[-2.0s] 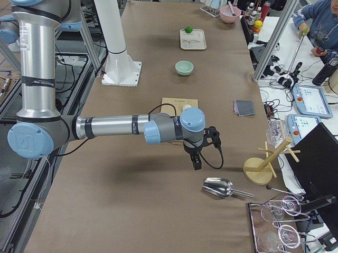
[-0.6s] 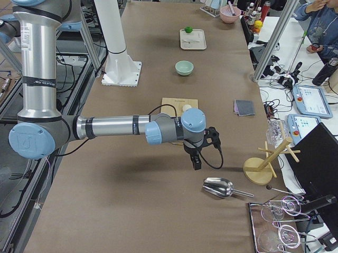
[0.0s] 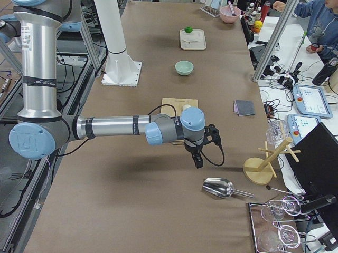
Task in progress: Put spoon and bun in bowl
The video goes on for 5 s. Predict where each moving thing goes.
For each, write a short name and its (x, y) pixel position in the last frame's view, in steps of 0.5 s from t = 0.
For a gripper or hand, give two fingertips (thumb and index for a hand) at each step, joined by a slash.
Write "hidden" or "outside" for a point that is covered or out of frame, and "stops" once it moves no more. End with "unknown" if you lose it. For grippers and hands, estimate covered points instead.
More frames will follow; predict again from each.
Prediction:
white spoon: (192, 41) (192, 41) (192, 41) (192, 41) (192, 41) (192, 41) (192, 41) (194, 44) (194, 51) (193, 60) (192, 65)
red bottle: (265, 12) hidden hidden hidden hidden hidden hidden hidden hidden hidden (297, 15)
hand on the left: (277, 8)/(273, 7) outside outside outside outside outside outside outside outside outside (302, 13)/(296, 13)
robot's left gripper: outside/(194, 1) outside/(194, 3) (196, 4)/(194, 8) (197, 16)/(196, 20) (197, 31)/(196, 35) (195, 38)/(194, 41) (194, 40)/(194, 41) (197, 44)/(197, 44) (193, 54)/(193, 54) (191, 63)/(191, 63) (193, 63)/(193, 64)
robot's right gripper: (191, 148)/(198, 164) (192, 146)/(198, 162) (194, 131)/(199, 147) (195, 116)/(197, 131) (192, 104)/(194, 117) (190, 100)/(191, 113) (190, 99)/(191, 112) (188, 97)/(189, 109) (186, 97)/(187, 109) (184, 97)/(185, 109) (185, 100)/(186, 111)

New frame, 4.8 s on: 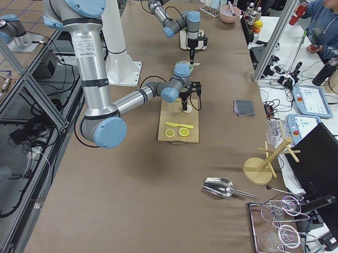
white bun: (187, 109) (187, 107) (188, 105) (188, 96) (187, 80) (186, 64) (183, 65) hidden hidden (182, 68) (182, 68)
hand on the left: (303, 12)/(297, 13) (301, 14)/(295, 14) (299, 17)/(294, 16) stops
robot's left gripper: (192, 64)/(192, 64) (194, 61)/(193, 65) (196, 58)/(195, 63) (201, 48)/(200, 52) (204, 29)/(202, 33) (205, 23)/(203, 26) (205, 23)/(203, 26) (207, 19)/(205, 23) (211, 6)/(208, 10) outside outside
robot's right gripper: (185, 98)/(185, 110) (186, 102)/(187, 112) (186, 106)/(187, 109) (189, 95)/(190, 96) (187, 70)/(187, 71) (186, 58)/(185, 59) (185, 57)/(184, 63) (183, 65)/(182, 76) (192, 90)/(193, 102) (196, 120)/(200, 134) (198, 133)/(201, 149)

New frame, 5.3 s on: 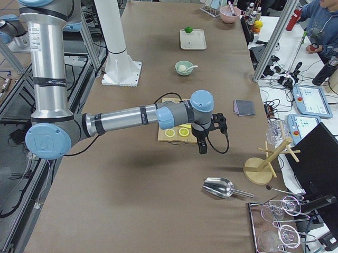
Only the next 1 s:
red bottle: (294, 19) (284, 14) (274, 8)
hand on the left: (299, 17)/(294, 16) (289, 12)/(284, 11) (279, 7)/(275, 5)
robot's right gripper: (198, 136)/(202, 152) (197, 142)/(202, 158) (192, 152)/(197, 169)

